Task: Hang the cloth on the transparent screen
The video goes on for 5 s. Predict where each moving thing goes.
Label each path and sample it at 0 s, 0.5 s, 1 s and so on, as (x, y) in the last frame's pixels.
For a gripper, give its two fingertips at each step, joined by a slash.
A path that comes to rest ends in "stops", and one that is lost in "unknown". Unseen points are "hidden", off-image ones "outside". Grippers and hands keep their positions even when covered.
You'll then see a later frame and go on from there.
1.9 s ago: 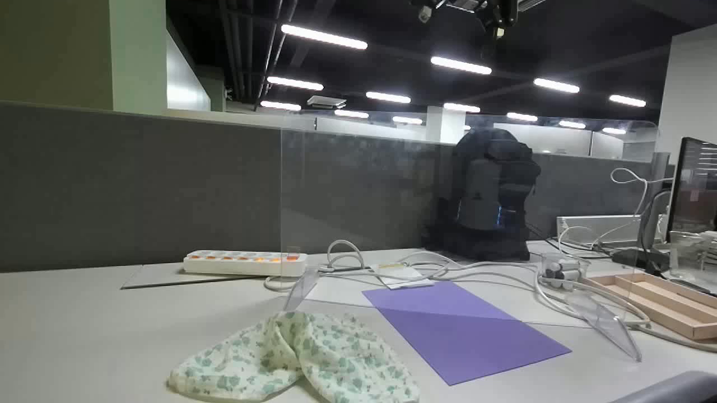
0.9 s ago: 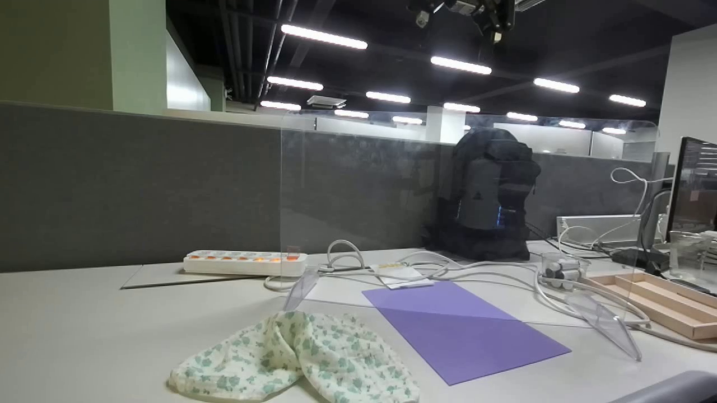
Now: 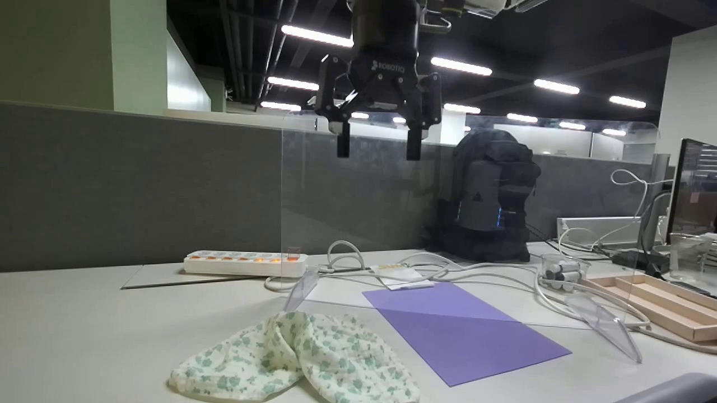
white cloth with green floral print: (298, 359) (298, 359) (298, 359) (298, 359) (298, 359) (298, 359) (298, 359) (298, 359) (298, 361) (293, 357) (269, 330)
gripper: (409, 158)/(346, 155) (411, 157)/(349, 156) (400, 191)/(347, 201) (380, 254)/(330, 271) (360, 286)/(310, 303) (359, 287)/(309, 305) (349, 293)/(303, 316) (330, 321)/(289, 342) (325, 334)/(310, 342) (304, 347)/(304, 347) (284, 243)/(284, 243)

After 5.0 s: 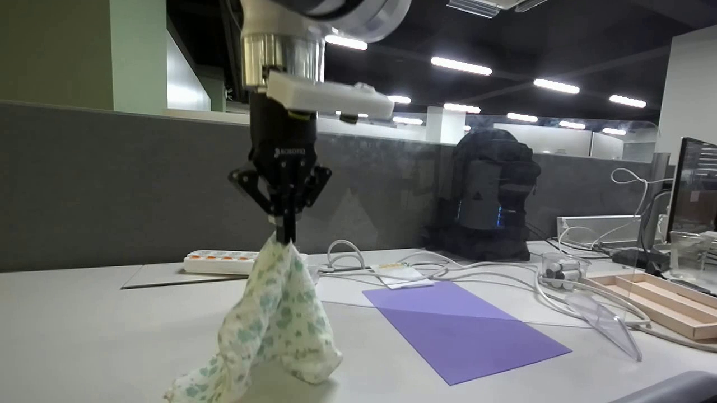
white cloth with green floral print: (269, 330) (280, 222) (287, 210) (301, 140) (322, 74) (331, 62) (335, 71) (350, 81) (361, 88) (373, 93) (377, 99)
gripper: (284, 243)/(284, 243) (296, 110)/(295, 110) (306, 110)/(306, 110) (314, 58)/(313, 58) outside outside outside (365, 7)/(365, 7) (378, 19)/(377, 19) (391, 24)/(390, 24) (398, 31)/(398, 31)

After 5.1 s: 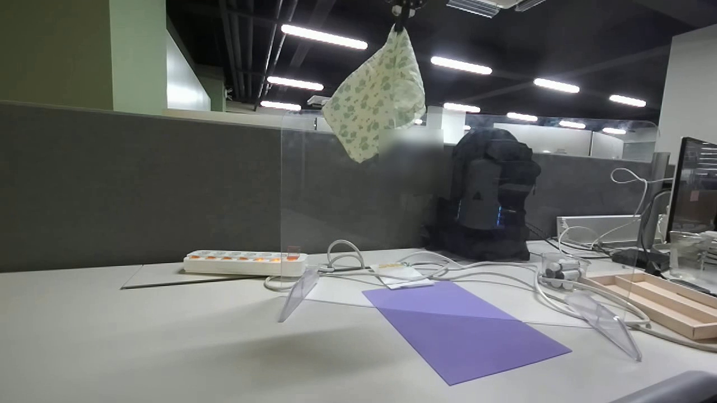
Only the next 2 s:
white cloth with green floral print: (378, 100) (378, 106) (379, 115) (377, 124) (376, 130)
gripper: (400, 32)/(399, 32) (409, 48)/(408, 48) (409, 53)/(408, 53) (415, 73)/(415, 73) (426, 76)/(406, 73)

